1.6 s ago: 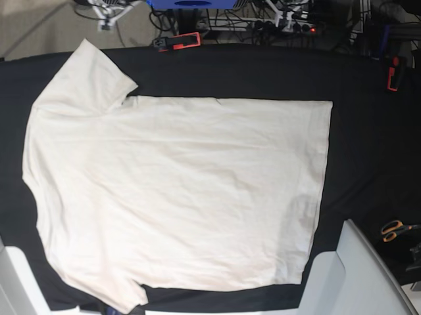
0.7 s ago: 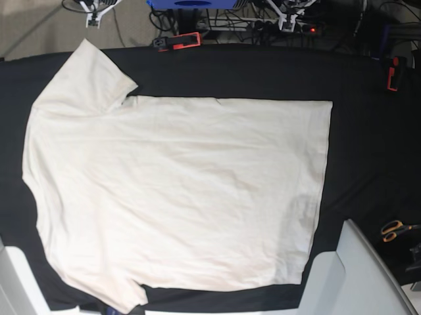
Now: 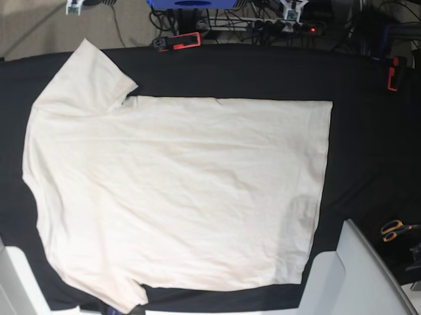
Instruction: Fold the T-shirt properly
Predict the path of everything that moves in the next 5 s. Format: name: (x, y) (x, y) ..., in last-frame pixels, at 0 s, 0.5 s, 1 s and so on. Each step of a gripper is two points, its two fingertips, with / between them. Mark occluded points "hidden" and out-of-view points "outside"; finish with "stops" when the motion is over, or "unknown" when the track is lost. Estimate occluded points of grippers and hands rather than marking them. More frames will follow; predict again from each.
robot's left gripper: outside (328, 41)/(327, 41) (348, 82)/(347, 82) (361, 76)/(360, 76) (359, 80)/(359, 80) (359, 81)/(359, 81) (355, 78)/(348, 80) (354, 95)/(347, 101) (342, 103)/(335, 109) (328, 114)/(321, 120) (316, 116)/(316, 116)
robot's right gripper: outside (50, 27)/(50, 27) (92, 94)/(70, 88) (62, 83)/(47, 71) (65, 82)/(51, 70) (86, 74)/(73, 67) (81, 71)/(81, 71) stops

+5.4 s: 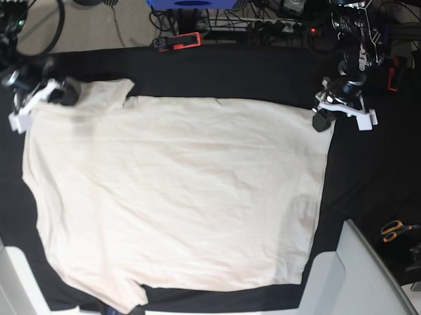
white T-shirt: (170, 189) (170, 196) (172, 211) (172, 215) (172, 217) (172, 221) stops
robot's left gripper: (319, 129)/(318, 130) (309, 148)/(309, 148) (307, 167)/(307, 167) (299, 176)/(299, 176) (301, 186)/(301, 186) (307, 194)/(306, 194) (307, 207)/(307, 207) (305, 205)/(305, 205) (318, 217)/(303, 221) (342, 194)/(322, 196) (335, 157)/(316, 161)
robot's right gripper: (72, 105)/(72, 105) (53, 152)/(53, 151) (54, 185)/(53, 184) (62, 208)/(62, 207) (62, 212)/(62, 212) (60, 222)/(60, 221) (61, 232)/(60, 232) (65, 235)/(64, 235) (79, 239)/(59, 234) (23, 206)/(16, 187) (36, 164)/(37, 144)

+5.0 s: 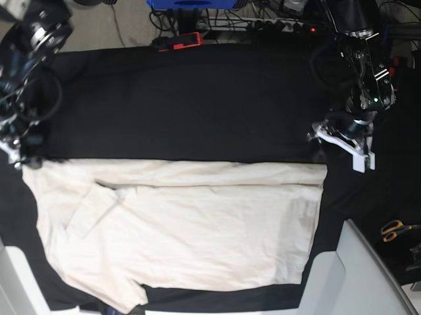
white T-shirt: (172, 224) (172, 224) (172, 224) (172, 224) (172, 224) (172, 224) (172, 224) (171, 221) (170, 217) (169, 195) (168, 168)
robot's left gripper: (335, 157)/(316, 161) (328, 143)/(310, 147) (328, 150)/(310, 154) (333, 152)/(321, 163) (323, 167)/(313, 181) (324, 162)/(315, 175) (319, 170)/(311, 184) (313, 170)/(312, 171) (316, 163)/(316, 164) (322, 134)/(322, 135) (328, 103)/(327, 103)
robot's right gripper: (36, 164)/(37, 144) (28, 175)/(30, 156) (33, 164)/(33, 161) (34, 162)/(34, 161) (34, 162)/(34, 161) (34, 162)/(34, 161) (34, 162)/(34, 161) (34, 162)/(34, 161) (23, 158)/(23, 157) (14, 137)/(14, 136) (15, 96)/(15, 95)

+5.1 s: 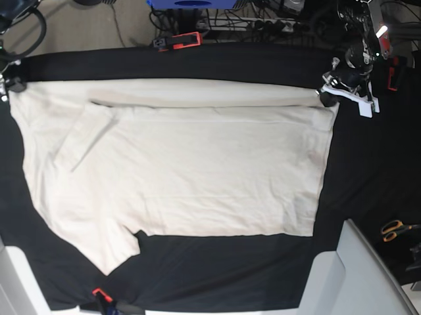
white T-shirt: (168, 162) (170, 151) (170, 147) (170, 147) (170, 147) (170, 147) (170, 147) (170, 147) (171, 147) (171, 147) (173, 145)
robot's left gripper: (329, 103)/(328, 103) (335, 87)/(335, 88) (334, 83)/(333, 83) (368, 61)/(349, 73) (411, 105)/(390, 117) (374, 162)/(348, 166) (376, 153)/(351, 158) (374, 154)/(350, 159) (373, 147)/(349, 152) stops
robot's right gripper: (17, 92)/(17, 91) (20, 79)/(20, 78) (20, 78)/(20, 77) (20, 79)/(20, 67) outside (3, 179)/outside (23, 206)/(11, 200) (45, 190)/(32, 187) (43, 190)/(42, 189) (44, 192)/(43, 192) (50, 171)/(49, 171)

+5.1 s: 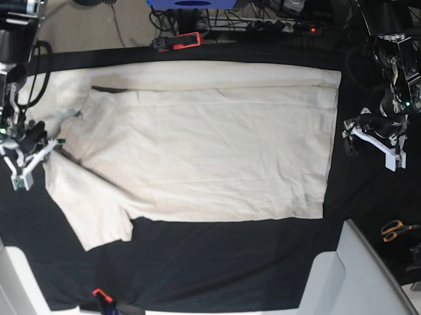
robot's left gripper: (373, 148)/(349, 153) (373, 148)/(348, 153) (372, 148)/(348, 153) (372, 148)/(348, 153) (373, 148)/(349, 153) (373, 154)/(349, 160) (373, 154)/(349, 160) (373, 154)/(349, 160) (365, 194)/(343, 203) (350, 201)/(329, 211) (352, 208)/(331, 222)
robot's right gripper: (47, 164)/(46, 164) (56, 176)/(37, 176) (59, 190)/(43, 187) (61, 181)/(52, 178) (48, 184)/(48, 184) (50, 194)/(39, 191) (58, 183)/(42, 177) (50, 179)/(49, 179) (49, 179)/(48, 178) (47, 177)/(46, 177) (55, 181)/(54, 180)

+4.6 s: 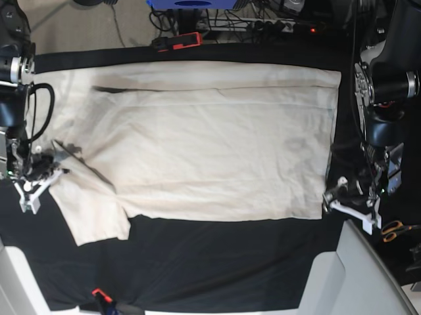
robot's left gripper: (350, 201)/(328, 211) (347, 203)/(326, 216) (327, 192)/(308, 203) (316, 181)/(315, 181) (326, 159)/(325, 160) (341, 164)/(330, 170) (351, 181)/(339, 190) (346, 179)/(336, 188) (337, 182)/(327, 190) (340, 186)/(329, 194) (335, 175)/(324, 183)

